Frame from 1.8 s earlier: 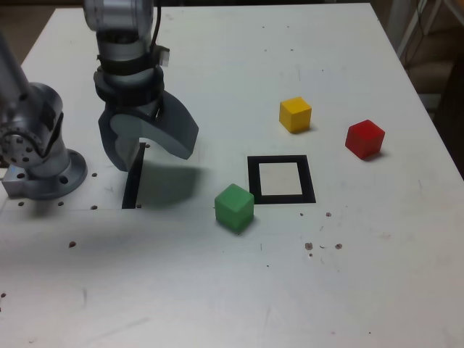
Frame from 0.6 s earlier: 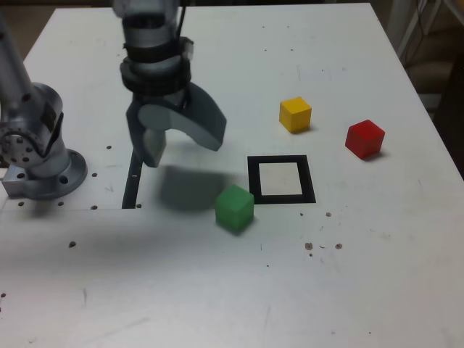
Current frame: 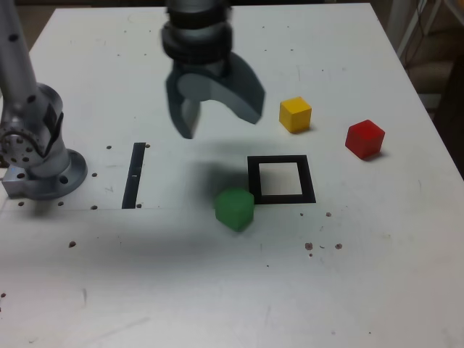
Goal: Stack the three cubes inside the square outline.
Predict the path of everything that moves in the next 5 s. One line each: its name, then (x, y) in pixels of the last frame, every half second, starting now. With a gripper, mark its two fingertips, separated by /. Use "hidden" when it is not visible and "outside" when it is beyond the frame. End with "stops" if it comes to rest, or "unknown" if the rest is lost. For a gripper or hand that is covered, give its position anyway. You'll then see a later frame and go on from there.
red cube: (365, 139) (365, 139) (365, 139) (365, 139) (365, 139) (365, 139) (365, 139) (364, 139) (362, 138) (340, 134) (317, 130)
gripper: (261, 139)/(196, 130) (320, 130)/(256, 116) (361, 125)/(297, 106) (391, 125)/(328, 103) (400, 131)/(344, 105) (397, 141)/(349, 106) (395, 158)/(350, 122) (381, 161)/(349, 135) (375, 152)/(354, 135) (369, 153)/(347, 136) (346, 140)/(320, 125)

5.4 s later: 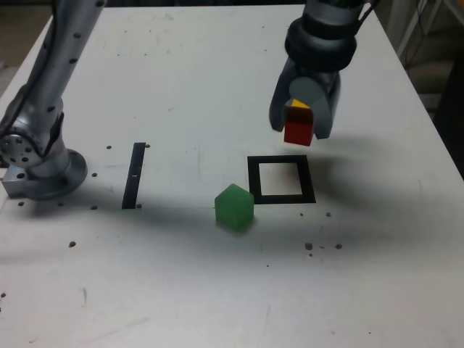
red cube: (299, 126) (291, 149) (279, 161) (277, 168) stops
gripper: (318, 138)/(289, 129) (307, 159)/(278, 154) (291, 171)/(262, 166) (319, 176)/(261, 168) (316, 166)/(255, 158) (312, 139)/(252, 132) (324, 100)/(265, 93) (333, 92)/(278, 91) (314, 103)/(266, 101) (310, 119)/(273, 116) (295, 117)/(280, 116)

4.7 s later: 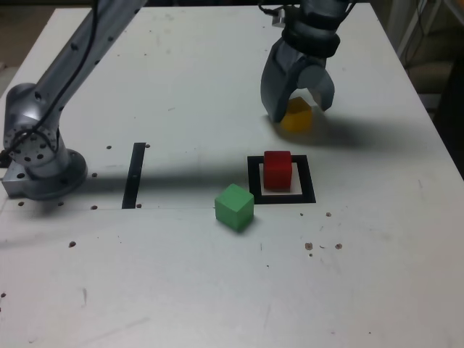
yellow cube: (295, 115) (296, 115) (290, 106) (280, 106) (274, 125) (278, 136) (282, 144) (280, 148) stops
gripper: (300, 119)/(278, 118) (295, 117)/(280, 116) (293, 113)/(277, 111) (286, 109)/(267, 106) (281, 127)/(262, 122) (284, 140)/(265, 134) (291, 148)/(271, 142) (323, 160)/(264, 143) (320, 152)/(258, 136) (295, 145)/(230, 124) (258, 192)/(202, 151)

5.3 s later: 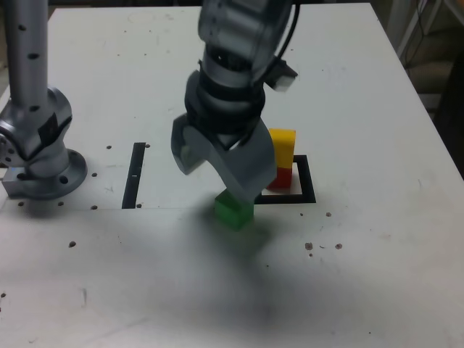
green cube: (234, 207) (234, 207) (234, 207) (230, 204) (223, 174) (231, 117) (258, 97) (267, 107) (276, 117) (278, 121) (279, 125)
gripper: (249, 211)/(199, 166) (256, 237)/(210, 195) (233, 223)/(218, 210) (231, 224)/(217, 212) (216, 204)/(201, 192) (234, 127)/(216, 117) (273, 110)/(254, 102) (287, 124)/(267, 118) (279, 137)/(260, 130) (282, 141)/(263, 134) (325, 153)/(260, 129)

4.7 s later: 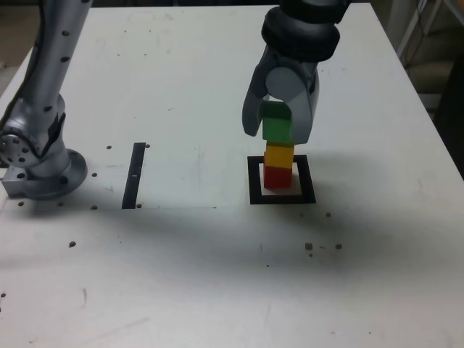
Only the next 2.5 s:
gripper: (310, 150)/(262, 132) (325, 153)/(260, 129) (307, 122)/(239, 101) (233, 111)/(167, 88) (185, 133)/(120, 114) (170, 166)/(107, 150)

